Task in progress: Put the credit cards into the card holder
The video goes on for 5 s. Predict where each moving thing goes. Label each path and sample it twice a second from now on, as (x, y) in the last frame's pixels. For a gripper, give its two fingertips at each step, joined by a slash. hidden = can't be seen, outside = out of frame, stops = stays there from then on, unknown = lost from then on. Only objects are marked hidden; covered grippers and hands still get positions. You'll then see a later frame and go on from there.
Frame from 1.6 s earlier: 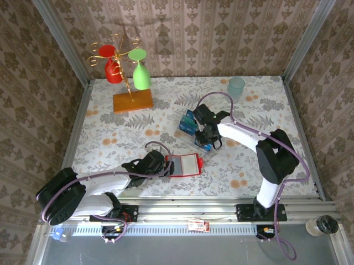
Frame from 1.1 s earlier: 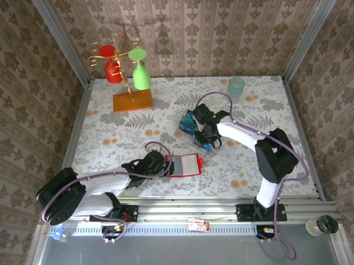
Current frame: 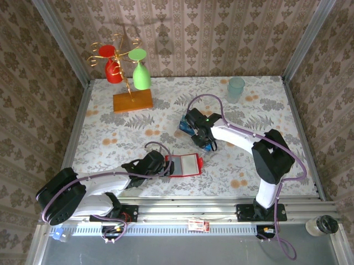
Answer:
blue credit card: (203, 145) (203, 145) (203, 145) (202, 146) (196, 140) (189, 161) (182, 161) (177, 161) (177, 161) (179, 155) (181, 153)
robot's left gripper: (152, 163)/(170, 164) (152, 163)/(170, 164) (152, 163)/(170, 164) (152, 163)/(170, 164) (150, 162)/(169, 162) (146, 159)/(165, 159) (145, 160)/(164, 159) (146, 160)/(164, 160) (148, 164)/(167, 166) stops
robot's right gripper: (202, 142)/(206, 139) (202, 142)/(206, 139) (202, 142)/(204, 141) (202, 143)/(202, 143) (197, 136)/(197, 136) (191, 158)/(191, 158) (183, 158)/(183, 158) (181, 159)/(181, 159) (181, 159)/(181, 159) (181, 157)/(181, 157) (191, 154)/(191, 154)

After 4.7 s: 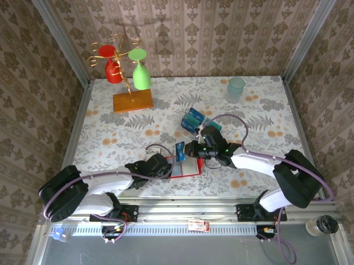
blue credit card: (180, 151) (182, 153) (184, 156) (185, 158) (185, 161) (185, 164) (185, 165) (184, 166) (182, 166) stops
robot's right gripper: (184, 150)/(184, 150) (190, 154)/(190, 154) (189, 154)/(189, 154) (189, 157)/(189, 157) (188, 160)/(188, 160) (189, 162)/(189, 162) (190, 164)/(190, 164) (189, 165)/(189, 165) (185, 164)/(186, 164) (184, 158)/(186, 158) (183, 166)/(184, 166)

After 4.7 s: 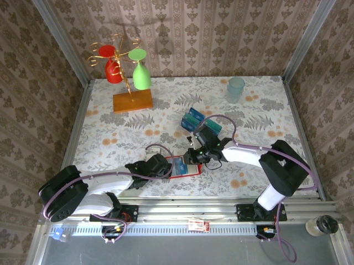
blue credit card: (180, 166) (179, 166) (176, 166) (176, 166) (174, 164) stops
robot's left gripper: (148, 164)/(167, 166) (148, 164)/(167, 166) (142, 163)/(161, 163) stops
robot's right gripper: (184, 162)/(185, 162) (180, 168)/(181, 168) (178, 165)/(178, 165) (181, 164)/(182, 164) (176, 163)/(176, 163) (172, 160)/(173, 160) (185, 159)/(196, 158) (196, 164)/(196, 164) (197, 158)/(200, 158) (181, 160)/(181, 160) (176, 161)/(176, 161)

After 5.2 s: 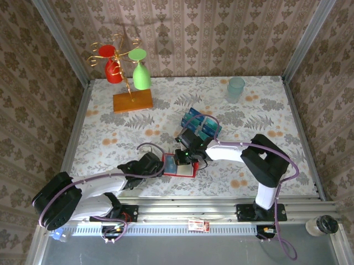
robot's left gripper: (140, 164)/(159, 164) (140, 164)/(159, 164) (140, 164)/(159, 164) (140, 164)/(159, 164) (140, 164)/(159, 163) (142, 156)/(161, 155) (152, 155)/(172, 155) (159, 160)/(178, 162) (159, 161)/(178, 164) (159, 163)/(175, 164) (159, 162)/(173, 164)
robot's right gripper: (176, 161)/(176, 161) (175, 162)/(175, 162) (174, 161)/(174, 161) (175, 162)/(175, 162) (174, 163)/(174, 163) (175, 156)/(176, 156) (185, 156)/(186, 156) (187, 158)/(188, 158) (183, 158)/(184, 158) (182, 158)/(183, 158) (181, 156)/(188, 156)

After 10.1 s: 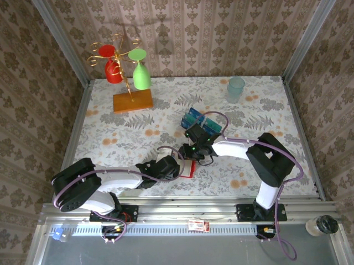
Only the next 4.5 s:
robot's left gripper: (161, 163)/(175, 166) (161, 163)/(175, 166) (161, 164)/(175, 167) (158, 159)/(174, 162) (143, 156)/(160, 156) (142, 158)/(158, 158) (142, 158)/(158, 158) (143, 159)/(159, 159) (154, 159)/(172, 162) (156, 160)/(175, 165)
robot's right gripper: (180, 157)/(186, 157) (180, 155)/(186, 155) (178, 155)/(183, 156) (175, 154)/(180, 155) (170, 156)/(175, 157) (174, 154)/(179, 154) (180, 156)/(184, 157) (181, 154)/(185, 155) (188, 156)/(188, 156) (183, 157)/(183, 157)

